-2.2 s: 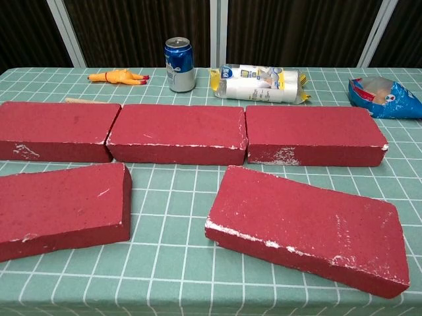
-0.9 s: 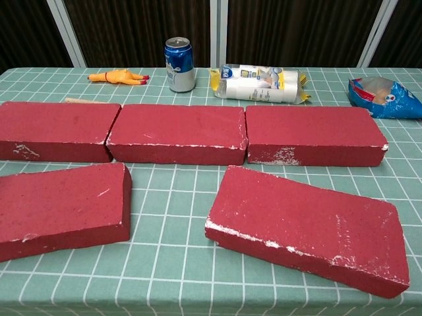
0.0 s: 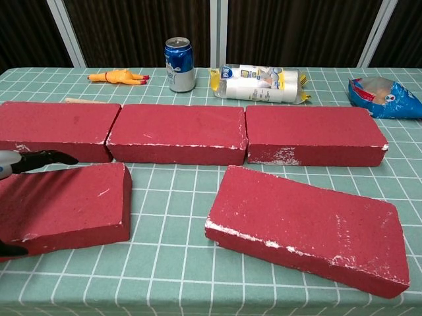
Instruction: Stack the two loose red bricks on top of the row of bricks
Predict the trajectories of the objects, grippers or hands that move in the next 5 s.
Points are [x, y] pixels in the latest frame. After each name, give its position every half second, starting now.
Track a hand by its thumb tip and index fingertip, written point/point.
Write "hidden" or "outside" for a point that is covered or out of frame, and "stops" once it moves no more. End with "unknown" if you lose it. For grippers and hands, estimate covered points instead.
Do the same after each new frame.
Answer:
red brick with small scratch: [54, 210] [54, 210] [55, 207] [56, 206] [59, 184] [68, 134] [81, 105] [92, 106] [96, 108] [99, 112] [99, 115]
left robot hand: [26, 251]/[77, 162] [48, 248]/[93, 163] [53, 245]/[95, 160] [54, 244]/[95, 158] [53, 224]/[100, 135] [58, 171]/[115, 89] [81, 131]/[136, 68] [101, 127]/[147, 74] [104, 129]/[149, 77] [106, 133]/[152, 80] [108, 137]/[152, 84]

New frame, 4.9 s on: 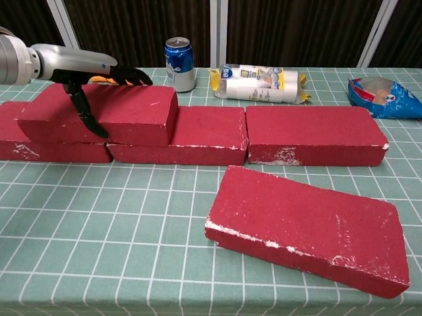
left robot hand: [107, 136]/[152, 84] [108, 137]/[152, 84] [106, 138]/[151, 85] [105, 137]/[151, 83] [106, 135]/[151, 81] [95, 126]/[141, 68] [78, 115]/[127, 51] outside outside outside outside
right robot hand: outside outside outside outside outside outside outside outside [414, 256]/[360, 132] [359, 281]/[309, 166] [362, 271]/[316, 165]

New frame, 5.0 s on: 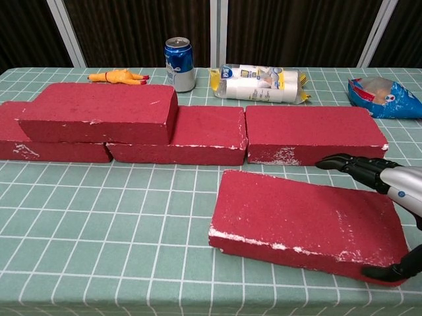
red brick with chipped white edge: [310, 226] [312, 223] [312, 223] [312, 223] [312, 220] [322, 204] [328, 111] [304, 94] [274, 103] [260, 108] [249, 109]
right robot hand: [362, 271]/[316, 165] [365, 260]/[318, 161] [338, 261]/[287, 168] [320, 264]/[273, 172] [314, 258]/[272, 169] [322, 244]/[280, 150] [335, 143]/[294, 63] [312, 119]/[268, 53] [278, 126]/[242, 65] [264, 129]/[232, 71] [251, 130]/[222, 72]

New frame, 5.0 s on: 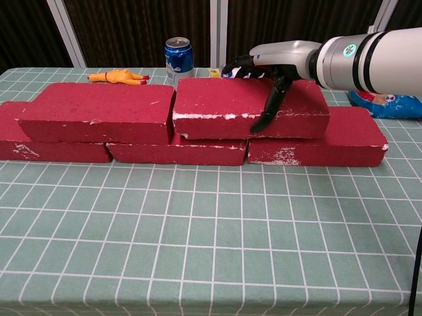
red brick with small scratch: [99, 113] [99, 113] [99, 113] [98, 113] [97, 114] [96, 114] [95, 114] [93, 114] [91, 114] stops
red brick with chipped white edge: [249, 109] [246, 115] [246, 115] [244, 116] [242, 116] [241, 117] [240, 116] [237, 115] [235, 116] stops
right robot hand: [251, 130]/[222, 72] [247, 136]/[221, 78] [246, 136]/[221, 79] [245, 137]/[220, 80] [242, 138]/[218, 81] [241, 139]/[218, 81] [240, 138]/[216, 81] [238, 137]/[213, 80] [236, 137]/[212, 81] stops

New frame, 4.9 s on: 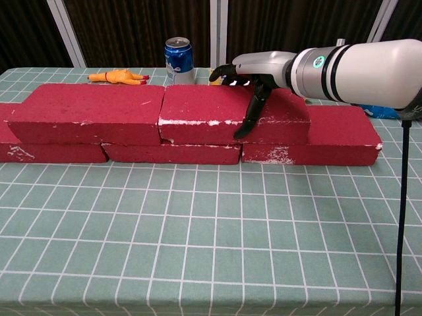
left robot hand: outside outside outside outside outside outside outside [6, 124]/[19, 61] [11, 124]/[33, 62] [14, 123]/[38, 61] [14, 121]/[39, 61]
right robot hand: [234, 137]/[210, 80] [233, 140]/[208, 83] [233, 138]/[208, 77] [237, 115]/[212, 49] [290, 89]/[271, 22] [321, 98]/[305, 39] [319, 112]/[301, 59] [311, 118]/[291, 64] [310, 119]/[287, 65] stops

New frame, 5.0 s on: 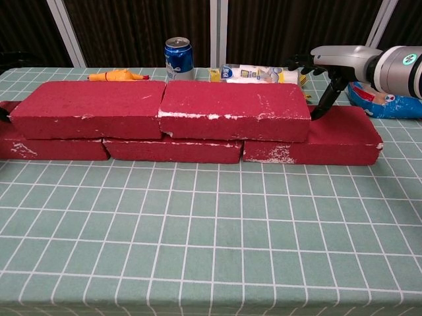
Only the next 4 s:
left robot hand: [14, 121]/[40, 61] [14, 122]/[41, 62] [12, 124]/[33, 61] [11, 122]/[27, 58] outside outside outside outside outside
right robot hand: [309, 119]/[286, 64] [309, 120]/[284, 66] [310, 120]/[289, 65] [311, 114]/[292, 61] [307, 108]/[288, 56] [303, 106]/[285, 54] [313, 105]/[295, 51] outside outside

